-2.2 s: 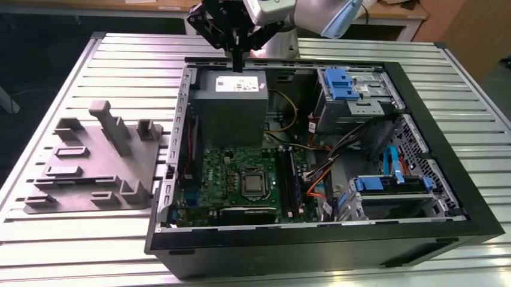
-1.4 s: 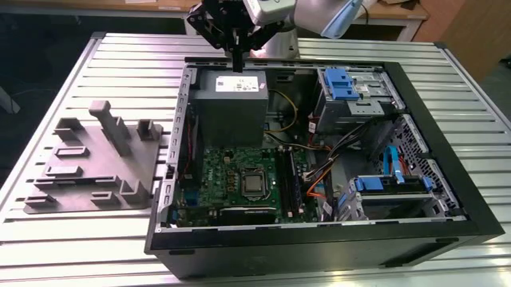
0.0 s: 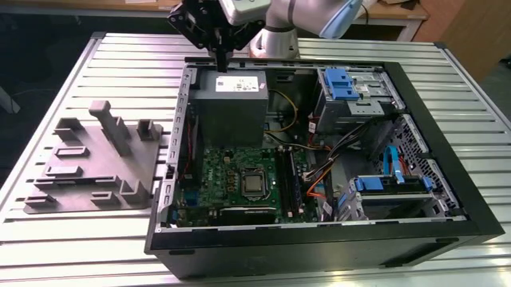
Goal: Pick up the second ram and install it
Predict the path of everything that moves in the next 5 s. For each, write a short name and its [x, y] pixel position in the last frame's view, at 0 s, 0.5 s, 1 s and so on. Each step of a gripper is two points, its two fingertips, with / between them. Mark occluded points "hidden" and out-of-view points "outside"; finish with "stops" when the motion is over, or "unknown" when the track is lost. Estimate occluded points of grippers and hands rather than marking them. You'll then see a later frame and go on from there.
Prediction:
gripper: [223, 73]/[223, 73] [213, 74]/[212, 74] [201, 74]/[201, 74] [191, 74]/[191, 74] [184, 75]/[184, 75] [174, 77]/[174, 77] [165, 78]/[165, 78] [155, 80]/[155, 80] [148, 81]/[148, 81] [140, 83]/[140, 83] [133, 86]/[133, 86]

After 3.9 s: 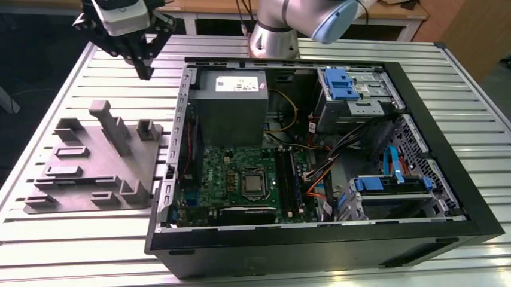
gripper: [150, 81]/[149, 81] [141, 83]/[141, 83] [134, 86]/[134, 86] [128, 88]/[128, 88] [123, 90]/[123, 90] [119, 94]/[119, 94] [114, 100]/[114, 100] [108, 105]/[108, 105] [101, 109]/[100, 109] [94, 113]/[94, 113] [88, 116]/[88, 116]

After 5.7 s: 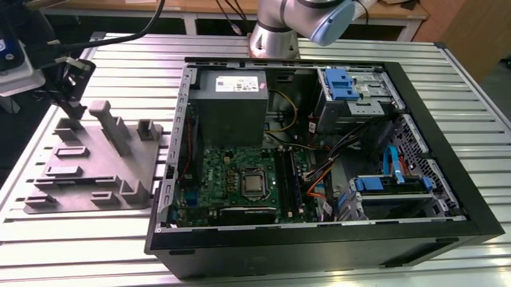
gripper: [81, 120]/[81, 120] [77, 124]/[77, 124] [72, 128]/[72, 128] [68, 132]/[68, 132] [66, 136]/[66, 136] [65, 140]/[65, 140] [63, 143]/[63, 143] stops

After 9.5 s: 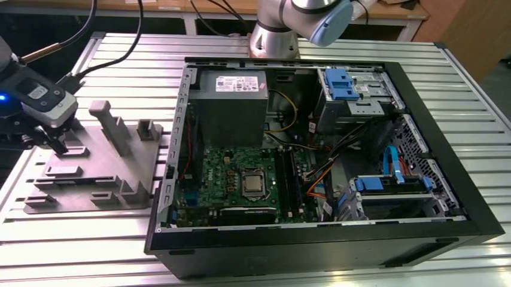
gripper: [66, 154]/[66, 154] [66, 155]/[66, 155] [66, 156]/[66, 156] [66, 157]/[66, 157] [67, 159]/[67, 159] [68, 160]/[67, 160] [68, 162]/[68, 162] stops

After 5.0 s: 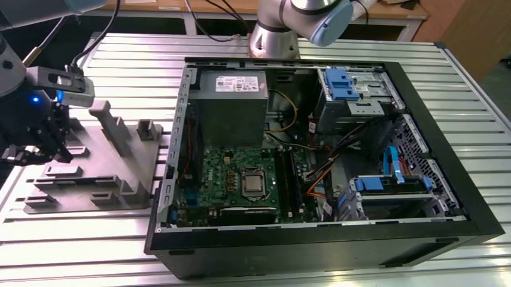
gripper: [69, 164]/[69, 164] [69, 166]/[69, 166] [69, 167]/[69, 167] [69, 169]/[69, 169] [70, 169]/[70, 169] [70, 171]/[70, 171] [71, 172]/[71, 172] [72, 173]/[72, 173] stops

